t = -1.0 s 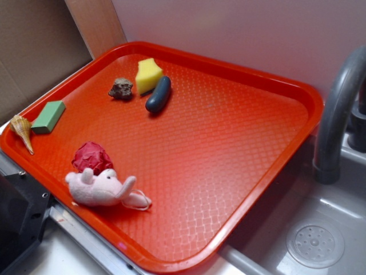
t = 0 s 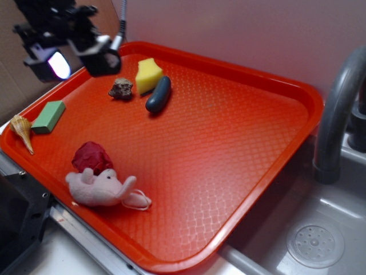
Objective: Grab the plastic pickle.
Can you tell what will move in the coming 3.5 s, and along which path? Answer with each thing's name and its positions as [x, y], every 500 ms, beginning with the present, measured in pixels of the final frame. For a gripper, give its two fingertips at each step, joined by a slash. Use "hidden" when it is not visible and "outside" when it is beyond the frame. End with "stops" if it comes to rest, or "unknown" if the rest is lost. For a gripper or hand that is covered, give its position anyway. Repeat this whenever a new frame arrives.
dark green plastic pickle: [159, 95] [159, 95] [159, 95] [159, 95] [166, 92] [173, 95] [137, 101] [81, 95]
yellow sponge: [148, 76] [148, 76] [148, 76] [148, 76] [154, 73] [158, 70] stops
robot's right gripper: [68, 69]/[107, 63] [79, 74]/[120, 65] [91, 81]/[132, 73] [126, 97]/[167, 98] [157, 91]/[195, 92] [168, 88]/[197, 88] [145, 95]/[169, 94] [96, 77]/[119, 78]

